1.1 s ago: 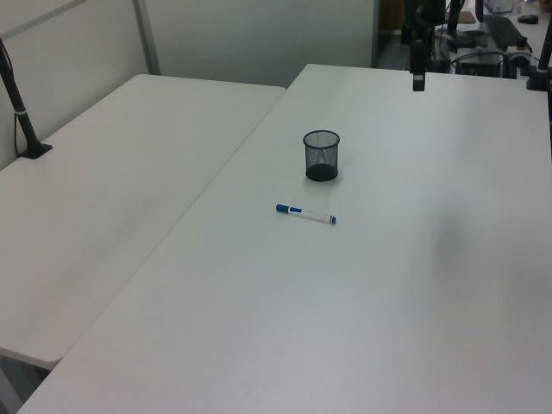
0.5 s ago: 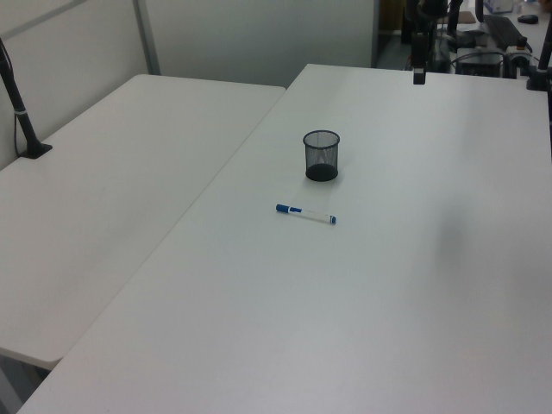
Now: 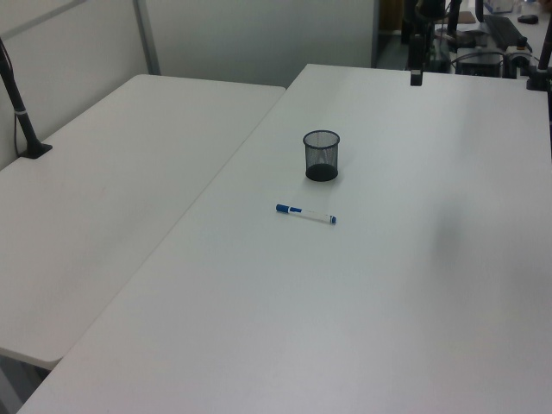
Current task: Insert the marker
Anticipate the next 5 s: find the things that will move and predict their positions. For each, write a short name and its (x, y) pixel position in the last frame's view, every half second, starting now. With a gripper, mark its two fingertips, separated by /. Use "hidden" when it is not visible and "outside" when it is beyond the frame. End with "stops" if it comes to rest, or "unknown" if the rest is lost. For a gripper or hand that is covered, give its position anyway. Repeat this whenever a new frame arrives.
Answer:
blue and white marker: (306, 214) (306, 214) (306, 214) (306, 214) (306, 214) (306, 214) (306, 214) (304, 208) (299, 185) (307, 125) (321, 109)
gripper: (424, 66)/(417, 84) (393, 91)/(385, 108) (355, 125)/(343, 143) (332, 174)/(319, 195) (315, 198)/(304, 213) (309, 206)/(299, 218) (292, 205)/(282, 218) (286, 207)/(282, 212) (277, 178)/(274, 182) (288, 115)/(284, 118) (306, 97)/(302, 100)

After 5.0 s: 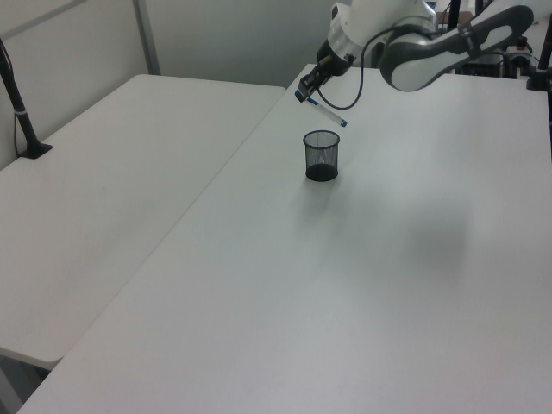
blue and white marker: (321, 109) (326, 110) (318, 115) (311, 117) (311, 125) (316, 148) stops
gripper: (305, 96)/(300, 99) (311, 94)/(307, 97) (305, 106)/(301, 108) (297, 102)/(293, 104) (297, 109)/(292, 112) (303, 105)/(287, 115) (300, 110)/(278, 125) (305, 125)/(280, 143) (333, 110)/(311, 130) (374, 80)/(362, 98) (407, 60)/(398, 77)

